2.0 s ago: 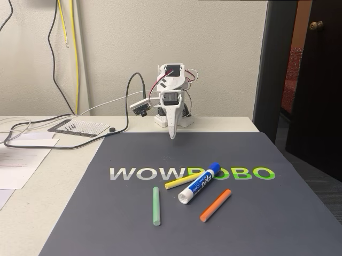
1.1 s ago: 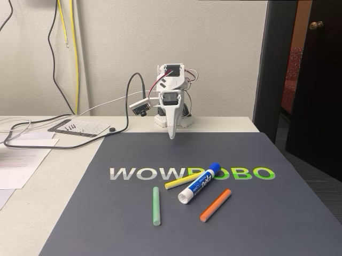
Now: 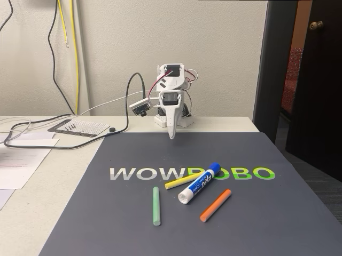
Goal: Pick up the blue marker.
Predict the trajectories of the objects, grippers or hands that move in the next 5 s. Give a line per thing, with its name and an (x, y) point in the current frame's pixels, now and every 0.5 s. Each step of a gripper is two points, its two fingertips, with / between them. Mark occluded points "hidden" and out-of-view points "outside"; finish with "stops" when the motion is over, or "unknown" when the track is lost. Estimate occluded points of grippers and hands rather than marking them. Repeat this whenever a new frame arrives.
gripper: (171, 138)/(171, 137) (171, 138)/(171, 137) (171, 138)/(171, 137) (172, 135)/(172, 135) (174, 111)/(174, 111) (182, 90)/(183, 90) (187, 92)/(187, 92) (190, 124)/(190, 124) (201, 151)/(201, 151) (197, 166)/(200, 166) (189, 178)/(207, 181)

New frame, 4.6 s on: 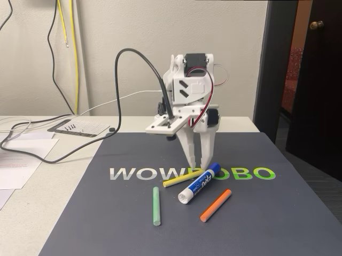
blue marker: (199, 183) (199, 183) (199, 183) (199, 183) (195, 181) (192, 176) (194, 151) (197, 113) (194, 55) (188, 31) (179, 48)
yellow chalk: (184, 178) (184, 178) (184, 178) (184, 178) (163, 174) (130, 164) (103, 154) (77, 146) (56, 140) (50, 137) (53, 138)
green chalk: (157, 206) (157, 206) (157, 206) (157, 206) (154, 206) (146, 207) (137, 207) (127, 208) (117, 209) (105, 209) (95, 210)
gripper: (195, 169)/(202, 170) (188, 180)/(208, 184) (185, 186)/(207, 190) (185, 187)/(206, 191) (188, 185)/(193, 186) (189, 180)/(194, 181) (192, 168)/(196, 168) (189, 122)/(190, 120) (186, 70)/(185, 66) (179, 42)/(178, 38) (173, 58)/(171, 56)

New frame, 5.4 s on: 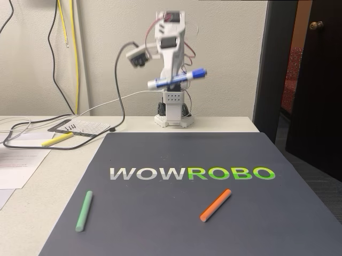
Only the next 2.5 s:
blue marker: (177, 79) (172, 98) (167, 109) (166, 117) stops
green chalk: (84, 211) (73, 212) (56, 213) (18, 217) hidden hidden
gripper: (171, 89)/(170, 86) (166, 109)/(164, 106) (161, 117)/(160, 114) (159, 123)/(158, 120) stops

